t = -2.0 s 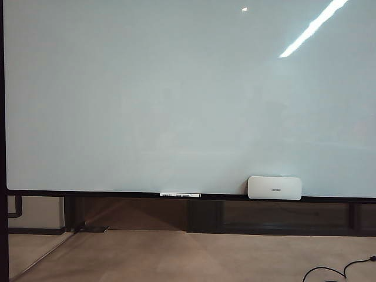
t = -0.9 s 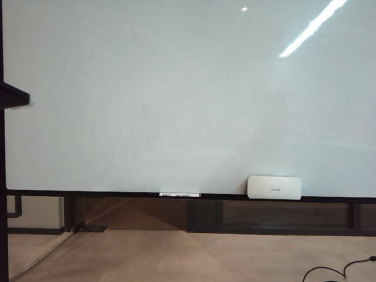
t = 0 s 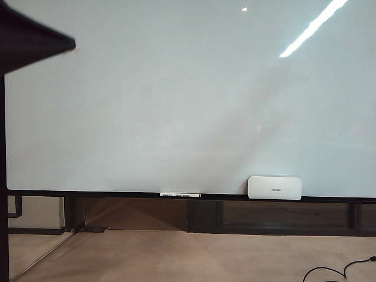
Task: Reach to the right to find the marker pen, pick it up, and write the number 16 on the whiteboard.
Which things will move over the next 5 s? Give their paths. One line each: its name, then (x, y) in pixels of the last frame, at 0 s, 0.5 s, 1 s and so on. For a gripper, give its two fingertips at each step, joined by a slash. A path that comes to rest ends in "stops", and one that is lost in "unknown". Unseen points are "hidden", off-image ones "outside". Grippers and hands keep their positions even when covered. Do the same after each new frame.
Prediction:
robot's left gripper: (96, 49)/(96, 49) (116, 49)/(116, 49) (126, 89)/(126, 89) (124, 90)/(124, 90) (119, 131)/(119, 131) (130, 125)/(130, 125) (129, 123)/(129, 123) (128, 126)/(128, 126) (127, 127)/(127, 127) (125, 127)/(125, 127) (122, 128)/(122, 128)

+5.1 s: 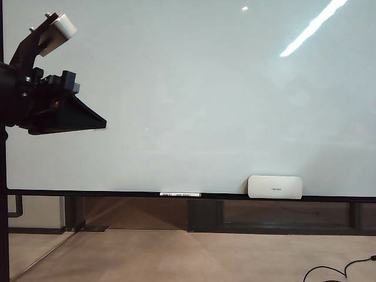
robot's left gripper: (122, 129)/(122, 129) (122, 129)/(122, 129) (122, 129)/(122, 129) (123, 126)/(123, 126) (123, 127)/(123, 127) (123, 127)/(123, 127) (123, 127)/(123, 127) (123, 127)/(123, 127) (123, 121)/(123, 121) (123, 109)/(123, 109) (110, 67)/(110, 67)

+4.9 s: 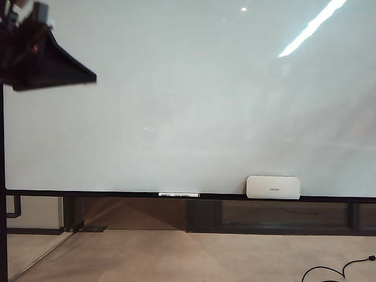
white marker pen: hidden hidden (298, 1) hidden (197, 0) hidden hidden (193, 1) hidden hidden hidden
robot's left gripper: (114, 83)/(114, 83) (96, 27)/(96, 27) outside outside outside outside outside outside outside outside outside

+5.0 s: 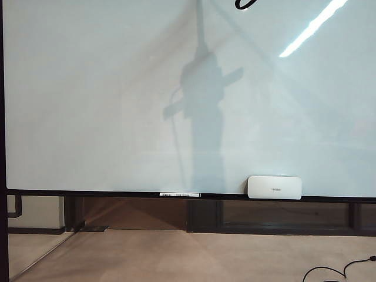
white marker pen: hidden hidden (213, 10) (211, 26) (211, 48) hidden hidden hidden hidden hidden hidden
robot's right gripper: outside outside (215, 2)/(219, 3) (214, 35)/(219, 35) (214, 60)/(219, 60) (211, 7)/(216, 7) outside (236, 6)/(242, 5) (245, 3)/(250, 2) (251, 2)/(257, 1) (247, 15)/(252, 14)

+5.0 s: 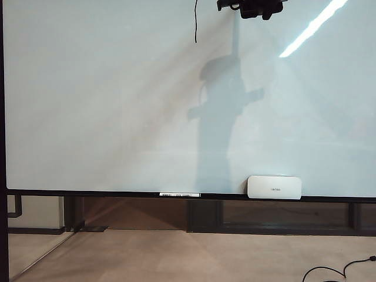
white marker pen: hidden hidden (237, 3) (238, 2) (237, 7) (235, 18) (235, 46) (242, 51) (249, 50) (252, 33) (250, 28)
robot's right gripper: (247, 14)/(252, 14) (245, 15)/(250, 14) (237, 18)/(242, 17) (238, 17)/(243, 16) (239, 14)/(244, 14) (236, 21)/(241, 21) (236, 59)/(241, 58) (246, 67)/(250, 66) (255, 66)/(260, 65) (255, 52)/(260, 51) (253, 48)/(258, 47)

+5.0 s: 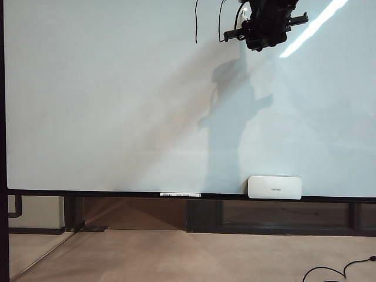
white marker pen: (251, 27) (237, 39) hidden hidden hidden hidden hidden hidden hidden hidden hidden
robot's right gripper: (253, 48)/(258, 47) (237, 57)/(242, 56) (237, 8)/(242, 8) outside outside outside outside outside outside outside outside

